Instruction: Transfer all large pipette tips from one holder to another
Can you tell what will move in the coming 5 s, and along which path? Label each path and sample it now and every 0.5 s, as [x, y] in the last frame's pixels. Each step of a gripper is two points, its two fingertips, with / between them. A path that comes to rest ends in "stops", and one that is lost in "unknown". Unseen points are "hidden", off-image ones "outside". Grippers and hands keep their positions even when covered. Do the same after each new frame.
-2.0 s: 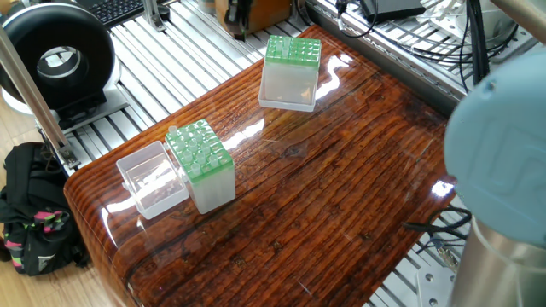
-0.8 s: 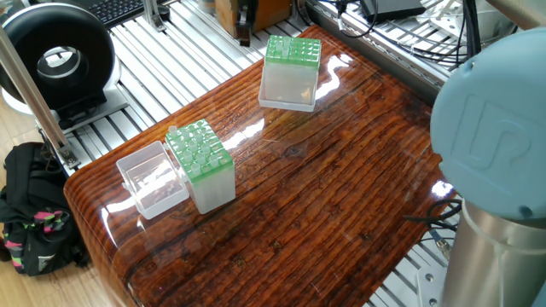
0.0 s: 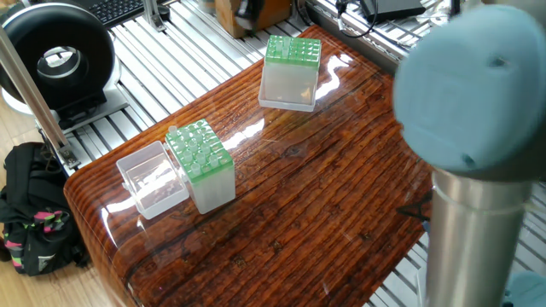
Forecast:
gripper: [247, 39]/[250, 34] [267, 42]/[270, 36] [269, 47]/[273, 39] [268, 50]/[271, 42] [267, 45]/[270, 37] [268, 47]/[270, 39] [269, 50]/[272, 43] [272, 52]/[275, 44] [274, 52]/[277, 45] stops

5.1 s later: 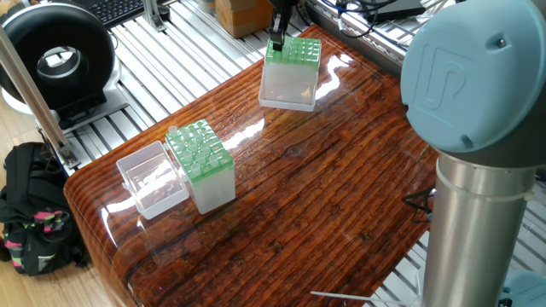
large clear pipette tip: [278, 67] [278, 65] [277, 62] [277, 61] [277, 61] [276, 55] [267, 29] [248, 23] [235, 31] [232, 34] [217, 51]
gripper: [276, 50]/[277, 49] [276, 48]/[276, 48] [275, 43]/[275, 43] [273, 33]/[273, 33] [267, 11]/[267, 11] outside outside outside [224, 21]/[224, 21] [217, 29]/[217, 28] [213, 31]/[213, 31]

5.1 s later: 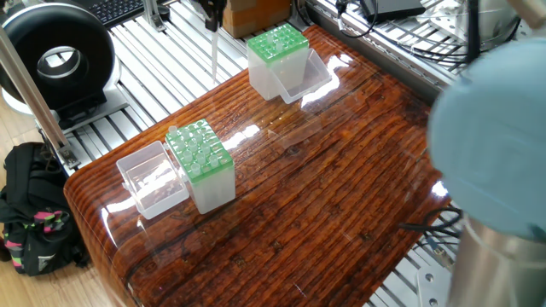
large clear pipette tip: [214, 55] [214, 55] [214, 55] [213, 63] [202, 78] [184, 89] [178, 97] [180, 97] [187, 99] stops
gripper: [214, 34]/[214, 34] [206, 49]/[206, 49] [198, 58]/[198, 57] [209, 54]/[209, 53] [198, 54]/[198, 54] [175, 70]/[175, 70] [174, 74]/[174, 74] [181, 76]/[181, 76] stops

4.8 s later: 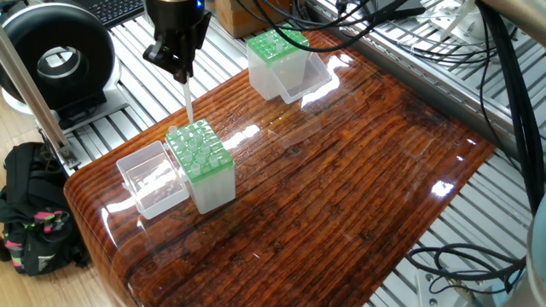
large clear pipette tip: [188, 101] [188, 101] [188, 101] [188, 105] [189, 112] [191, 126] [194, 140] stops
gripper: [183, 80]/[183, 79] [182, 79]/[182, 79] [185, 83]/[187, 81] [182, 86]/[186, 82] [180, 91]/[189, 81] [180, 92]/[190, 81] [194, 71]/[201, 61] [228, 54]/[232, 43] [239, 59]/[242, 50] [240, 60]/[244, 54] [262, 58]/[265, 52]

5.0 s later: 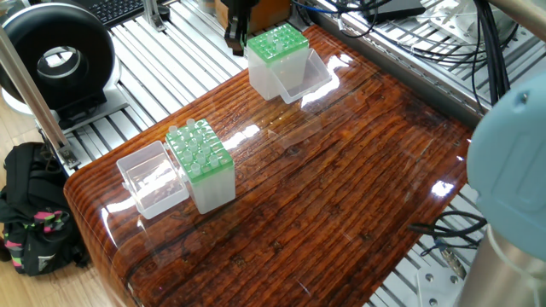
gripper: [272, 57]/[277, 50] [276, 61]/[280, 54] [274, 59]/[280, 51] [278, 51]/[285, 42] [274, 47]/[281, 39] [272, 48]/[280, 40] [272, 50]/[280, 42] [273, 51]/[280, 44] [273, 50]/[278, 45] [275, 48]/[277, 46] [278, 45]/[278, 45]

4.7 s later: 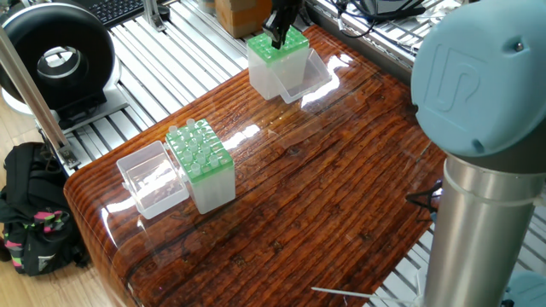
translucent tip holder with green rack: [286, 64] [287, 65] [288, 66] [289, 67] [291, 69] [294, 72] [293, 71] [292, 67] stops
large clear pipette tip: [279, 64] [281, 56] [283, 47] [284, 41] [286, 39] [288, 36] [288, 32] [287, 25] stops
gripper: [275, 48]/[277, 46] [278, 45]/[278, 45] [278, 37]/[278, 36] [279, 24]/[279, 24] [282, 17]/[282, 17] [285, 13]/[285, 13] [286, 7]/[286, 6] [284, 3]/[284, 3] [282, 2]/[282, 2] [278, 1]/[278, 1] outside

